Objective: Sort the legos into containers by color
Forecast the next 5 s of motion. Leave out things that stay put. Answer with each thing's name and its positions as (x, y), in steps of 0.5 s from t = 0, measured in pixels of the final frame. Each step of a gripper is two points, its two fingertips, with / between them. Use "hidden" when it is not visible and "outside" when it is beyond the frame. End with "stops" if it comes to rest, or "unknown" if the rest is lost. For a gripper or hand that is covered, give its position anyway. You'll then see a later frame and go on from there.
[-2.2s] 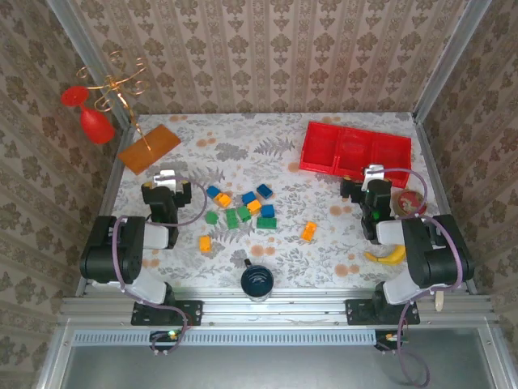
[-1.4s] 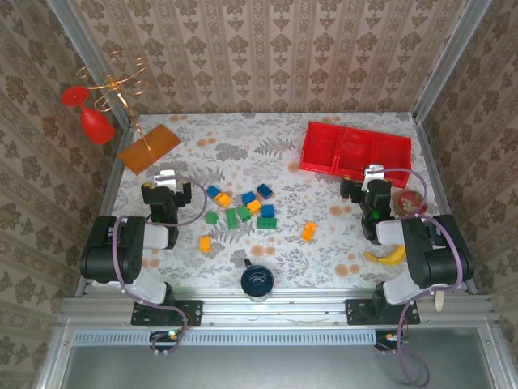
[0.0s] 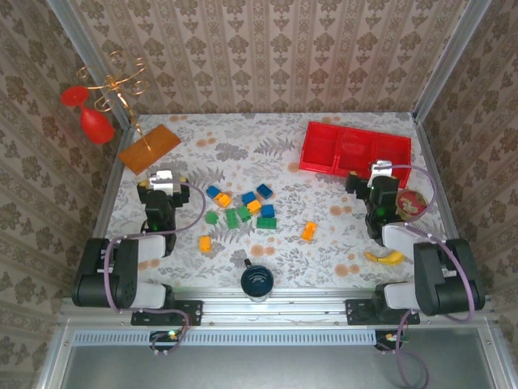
red three-compartment tray: (355, 153) (355, 153) (354, 152) (353, 151) (332, 150) (303, 149) (291, 147) (287, 147) stops
robot's left gripper: (149, 180)/(179, 178) (148, 179)/(178, 176) (149, 182)/(179, 177) (149, 180)/(179, 175) (153, 180)/(182, 175) (155, 180)/(184, 174) (158, 181)/(186, 176) (156, 182)/(185, 176) (154, 185)/(182, 178) (165, 192)/(193, 184) (187, 190)/(212, 183)
robot's right gripper: (356, 173)/(385, 177) (365, 158)/(394, 167) (367, 159)/(387, 166) (365, 162)/(377, 167) (352, 159)/(358, 160) (313, 156)/(318, 157) (302, 155)/(307, 156) (296, 156)/(310, 159) (298, 150)/(316, 153) (299, 175)/(326, 177) (297, 180)/(325, 183)

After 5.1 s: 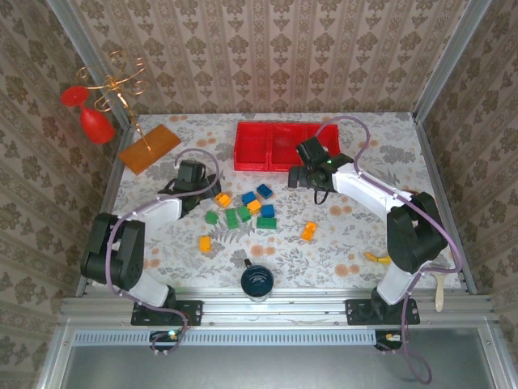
robot's left gripper: (189, 190)/(213, 183) (198, 195)/(219, 186) (208, 191)/(224, 185) (211, 190)/(225, 185) (214, 191)/(226, 188) (218, 184)/(225, 183) (223, 164)/(231, 163) (246, 140)/(254, 141) (250, 140)/(258, 141) (246, 139)/(259, 141) (237, 139)/(260, 141)
robot's right gripper: (296, 180)/(325, 183) (296, 183)/(325, 186) (296, 183)/(324, 186) (295, 181)/(324, 184) (295, 181)/(324, 184) (295, 181)/(324, 184) (305, 181)/(334, 187) (319, 187)/(348, 195) (324, 200)/(353, 209) (318, 210)/(347, 219) (311, 222)/(336, 229)

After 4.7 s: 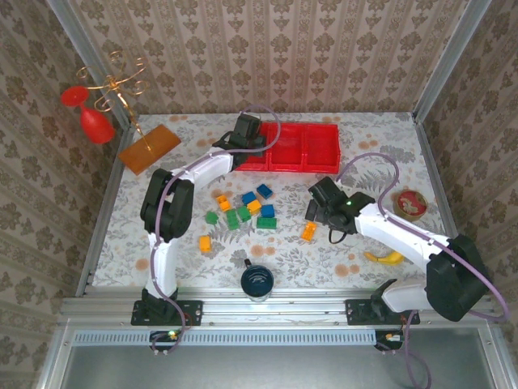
orange lego brick: (308, 231) (308, 231) (308, 231) (308, 231) (308, 231) (307, 228) (303, 210) (294, 175) (288, 155) (284, 156) (281, 157)
robot's left gripper: (245, 139)/(260, 141) (228, 139)/(256, 141) (203, 161)/(232, 159) (189, 172)/(217, 166) (188, 172)/(216, 166) (187, 175)/(214, 168) (183, 178)/(210, 171) (179, 184)/(206, 176) (178, 188)/(205, 180) (176, 191)/(203, 183) (174, 192)/(201, 183)
robot's right gripper: (315, 213)/(342, 221) (308, 227)/(330, 233) (302, 232)/(324, 238) (298, 233)/(317, 238) (302, 231)/(319, 236) (305, 230)/(315, 232) (301, 208)/(310, 210) (295, 168)/(304, 169) (284, 146)/(292, 146) (283, 145)/(293, 144) (281, 145)/(296, 144)

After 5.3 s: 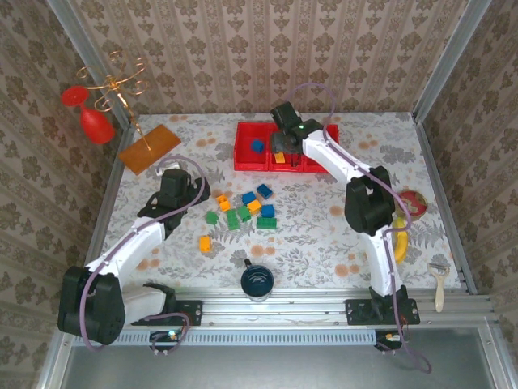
robot's right gripper: (278, 145)/(298, 144) (276, 174)/(303, 172) (263, 205)/(293, 202) (258, 220)/(286, 217) (257, 224)/(284, 220) (256, 224)/(282, 220) (261, 225)/(281, 222) (266, 223)/(283, 221) (269, 224)/(286, 222) (291, 214)/(308, 214) (318, 187)/(335, 191)

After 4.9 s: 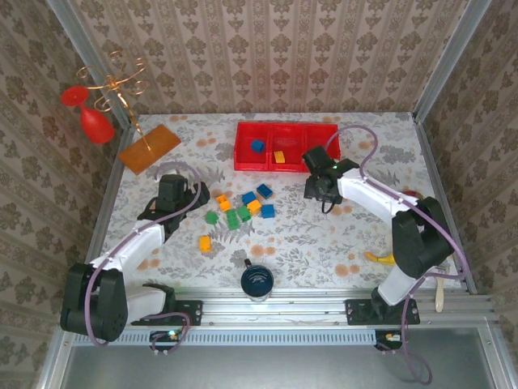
robot's left gripper: (175, 200)/(201, 189) (175, 200)/(201, 189) (175, 202)/(200, 191) (175, 202)/(201, 191) (176, 201)/(201, 190) (177, 203)/(203, 194) (201, 190)/(228, 189) (241, 178)/(264, 185) (256, 181)/(275, 191) (257, 187)/(273, 197) (258, 187)/(271, 195)
robot's right gripper: (314, 193)/(331, 196) (317, 149)/(334, 152) (315, 134)/(332, 136) (317, 135)/(333, 137) (315, 138)/(336, 140) (317, 143)/(342, 146) (323, 155)/(351, 161) (334, 164)/(363, 173) (342, 166)/(371, 177) stops

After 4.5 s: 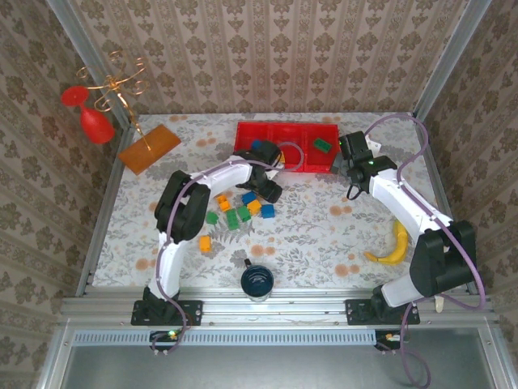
robot's left gripper: (257, 187)/(273, 197) (258, 187)/(271, 195) (257, 186)/(267, 194) (242, 159)/(253, 165) (237, 143)/(249, 148) (243, 139)/(255, 143) (242, 137)/(257, 141) (236, 133)/(255, 139) (213, 137)/(242, 142) (177, 172)/(206, 168) (162, 208)/(189, 198)
robot's right gripper: (342, 165)/(371, 177) (342, 165)/(371, 177) (343, 165)/(371, 177) (344, 166)/(373, 178) (344, 166)/(373, 178) (344, 166)/(372, 179) (344, 164)/(372, 178) (341, 164)/(369, 177) (315, 163)/(345, 171) (276, 169)/(306, 170) (247, 179)/(273, 175)

